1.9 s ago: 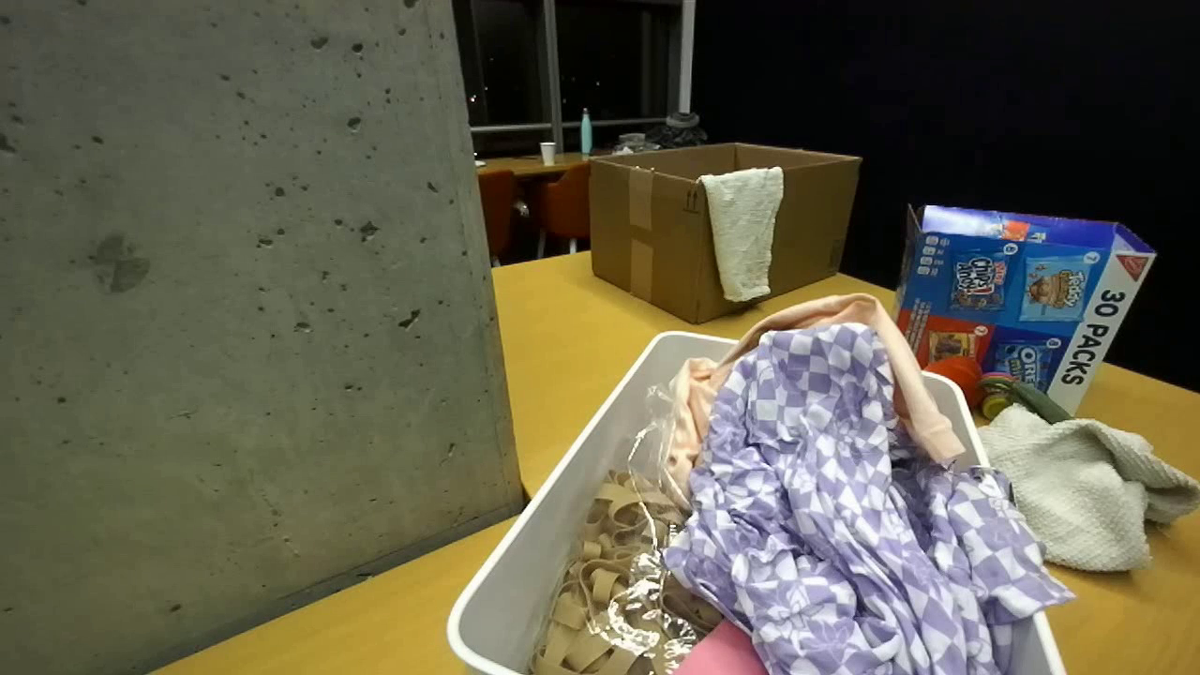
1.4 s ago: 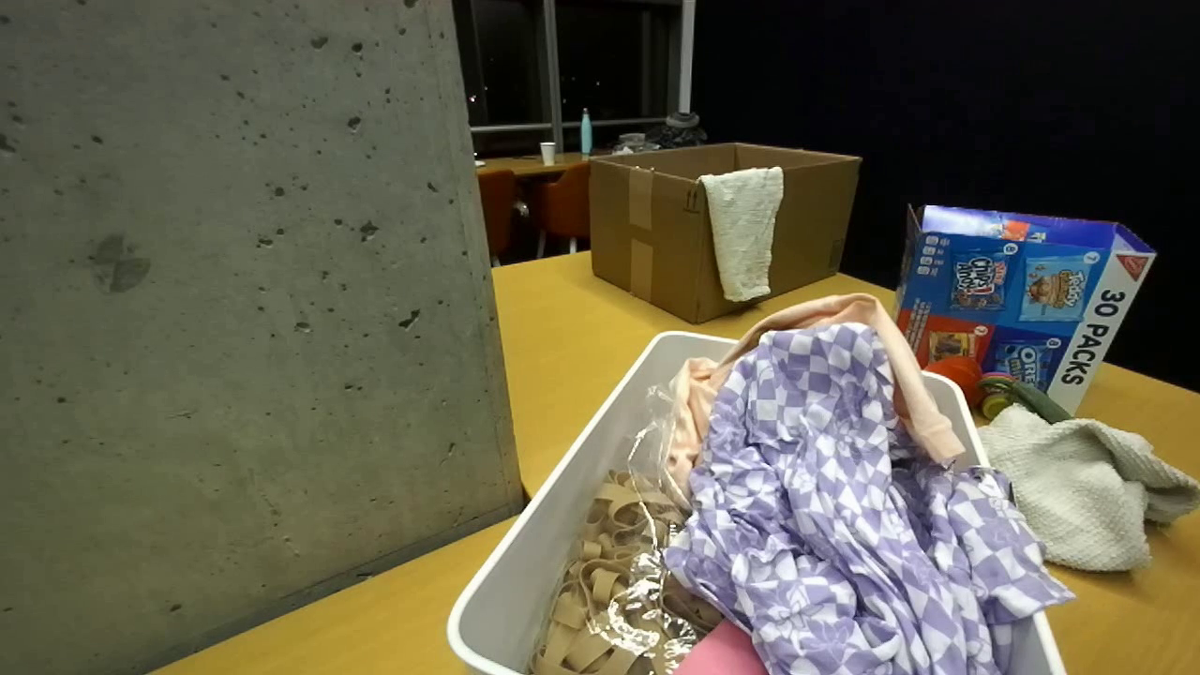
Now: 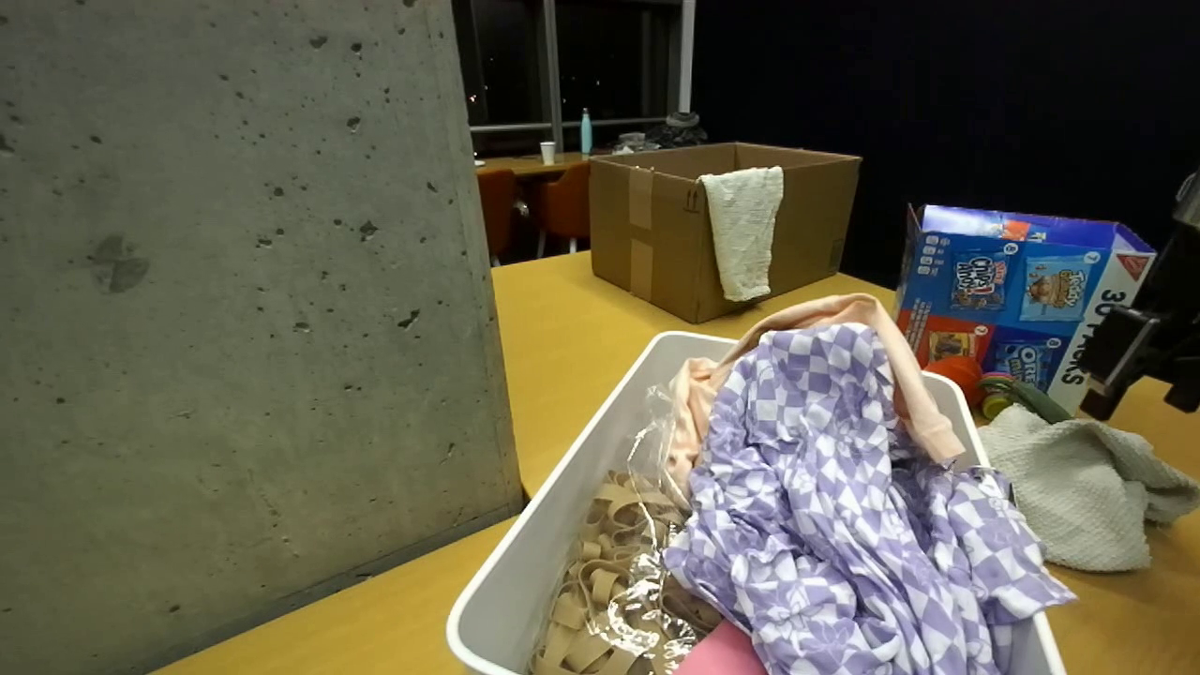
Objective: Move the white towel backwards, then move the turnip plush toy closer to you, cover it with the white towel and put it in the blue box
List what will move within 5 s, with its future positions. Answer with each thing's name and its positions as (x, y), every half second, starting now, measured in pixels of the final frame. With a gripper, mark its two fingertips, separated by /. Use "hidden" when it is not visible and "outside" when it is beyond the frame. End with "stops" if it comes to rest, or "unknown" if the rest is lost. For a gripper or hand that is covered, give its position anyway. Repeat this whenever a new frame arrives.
white towel: (1078, 484) (1078, 484) (1064, 472) (1034, 442) (976, 391) (935, 394) (926, 431) stops
gripper: (1175, 407)/(1096, 415) (1120, 429)/(1047, 437) (1063, 443)/(1030, 447) (996, 381)/(991, 381) (940, 295)/(935, 295) (949, 276)/(923, 277) (1106, 318)/(1038, 320) (1104, 358)/(1034, 356) (1075, 395)/(1006, 393) (1056, 409)/(990, 406) (1033, 418)/(996, 416)

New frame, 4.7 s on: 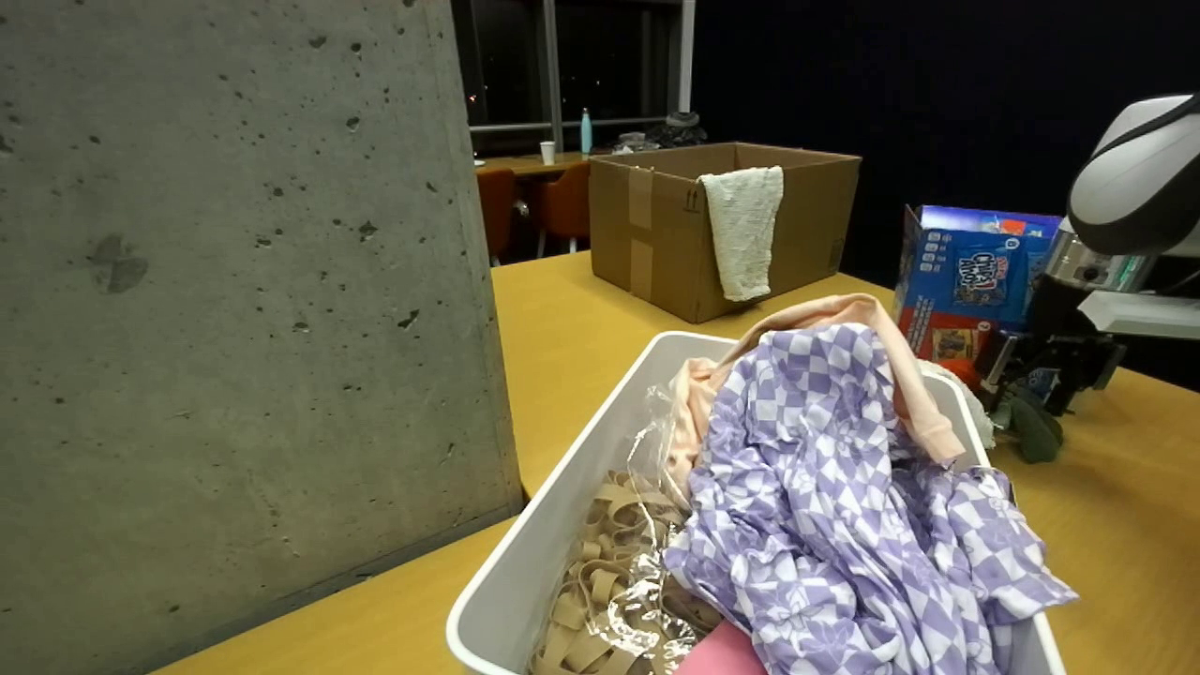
turnip plush toy: (992, 401) (993, 407) (1019, 429) (1057, 459) (1074, 483) (1092, 519) (1096, 534) (1102, 545) stops
yellow Play-Doh tub: (998, 396) hidden hidden (969, 399) (986, 398) (1018, 401) (980, 398) (1018, 401) (988, 398) (1005, 399) (994, 397)
gripper: (1050, 412)/(989, 409) (1025, 420)/(1001, 418) (1074, 471)/(1065, 471) (1116, 489)/(1106, 489) (1085, 490)/(1075, 490) (1118, 533)/(1104, 533) (1146, 503)/(1086, 501) outside/(1102, 384) (1114, 342)/(1030, 344) (1027, 369)/(957, 376) (969, 386)/(919, 394)

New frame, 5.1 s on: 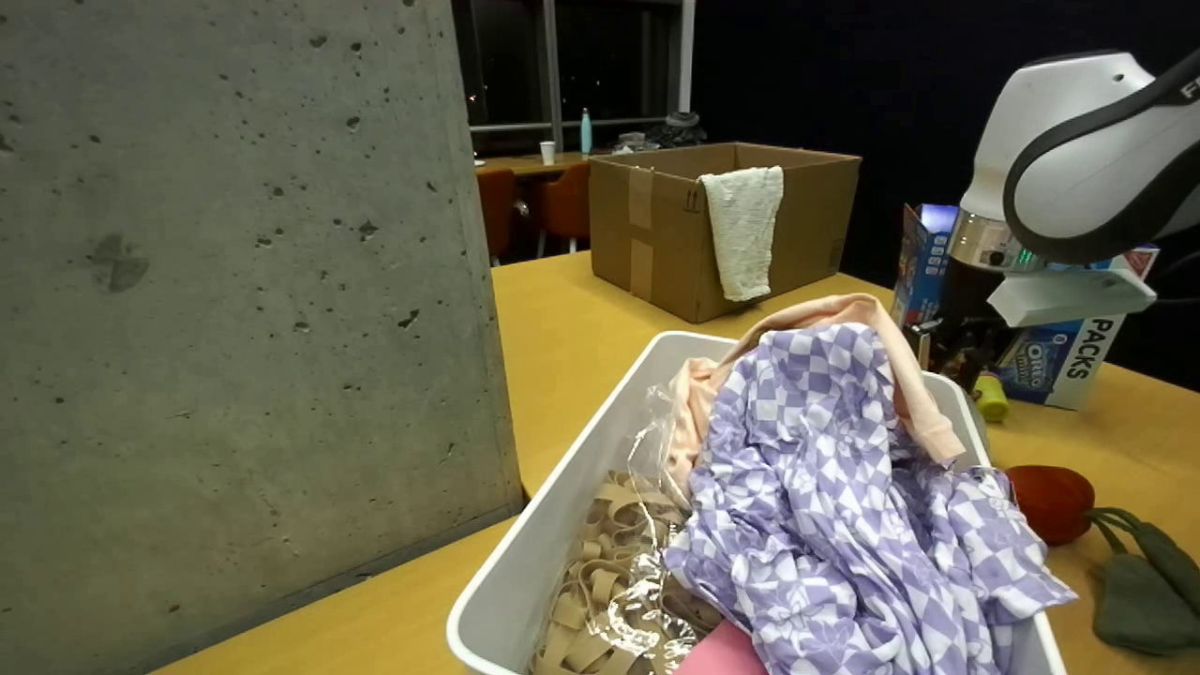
white towel: (926, 431) (974, 426) (1021, 420) (1067, 417) (1095, 462) (1121, 505) (1119, 518) (1117, 531) (1116, 542) (1120, 545) (1125, 540)
turnip plush toy: (1102, 546) (1104, 549) (1105, 553) (1107, 558) (1112, 579) (1118, 598) stops
gripper: (959, 390)/(919, 397) (943, 392)/(939, 392) (995, 382)/(993, 382) (1130, 380)/(1127, 380) outside outside outside outside (1165, 463)/(1075, 485) (1132, 551)/(1052, 572) (1135, 569)/(1089, 577)

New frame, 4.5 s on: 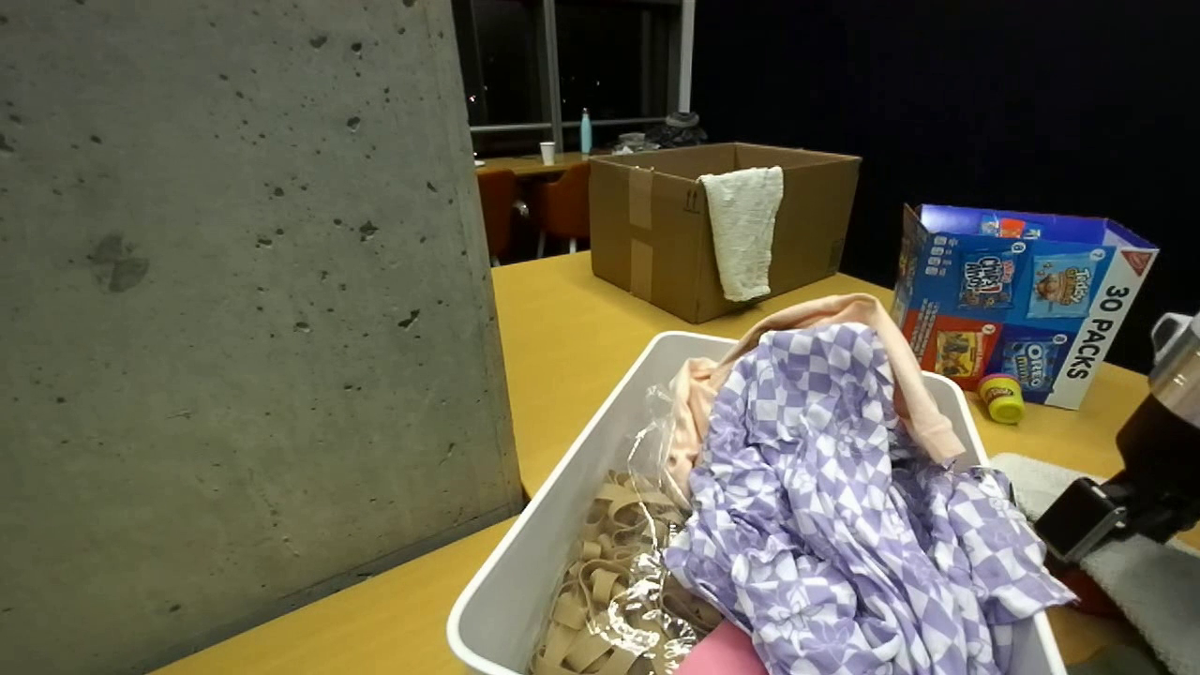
white towel: (1119, 546) (1125, 540) (1131, 534) (1139, 456) (1147, 378) (1150, 287) (1136, 149) (1097, 136) (1073, 204) (1081, 232) (1098, 241)
turnip plush toy: (1116, 606) (1122, 606) (1129, 606) hidden hidden hidden (1193, 90) (1116, 125) (1050, 211) hidden hidden
gripper: (1129, 546)/(1049, 567) (1136, 570)/(1087, 579) (1135, 564)/(1118, 566) outside outside outside outside (1152, 58)/(1138, 62) (1050, 179)/(1039, 182) (1027, 232)/(1007, 237) (1105, 216)/(1051, 232)

